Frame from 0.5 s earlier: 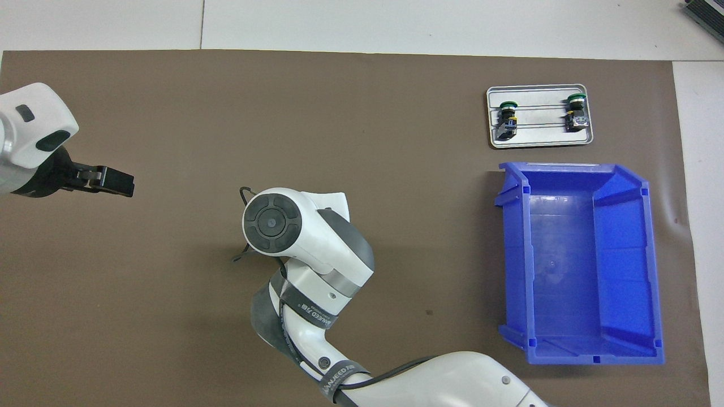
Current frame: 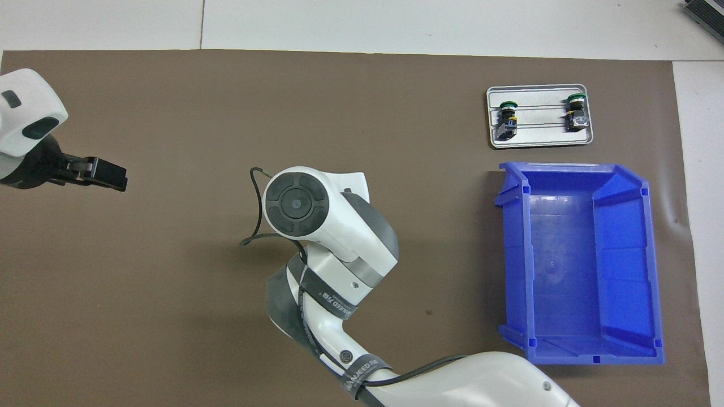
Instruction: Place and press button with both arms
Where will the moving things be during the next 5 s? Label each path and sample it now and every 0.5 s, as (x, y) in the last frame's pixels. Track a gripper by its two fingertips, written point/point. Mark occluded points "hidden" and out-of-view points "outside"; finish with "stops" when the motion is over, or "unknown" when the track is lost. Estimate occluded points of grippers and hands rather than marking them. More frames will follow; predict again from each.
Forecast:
green push button: hidden hidden hidden (571, 194) (563, 198) stops
robot's left gripper: (120, 160)/(63, 155) (132, 168)/(78, 163) (133, 170)/(79, 165) (131, 165)/(77, 161) (122, 155)/(65, 150) (111, 153)/(52, 147) (109, 159)/(50, 153) (109, 161)/(51, 156) stops
robot's right gripper: (384, 173)/(367, 161) (497, 155)/(477, 145) (584, 161)/(567, 157) (584, 185)/(568, 185) (569, 193)/(554, 194) (570, 191)/(552, 192) (585, 187)/(550, 186) (605, 195)/(563, 189) (650, 188)/(598, 177) stops

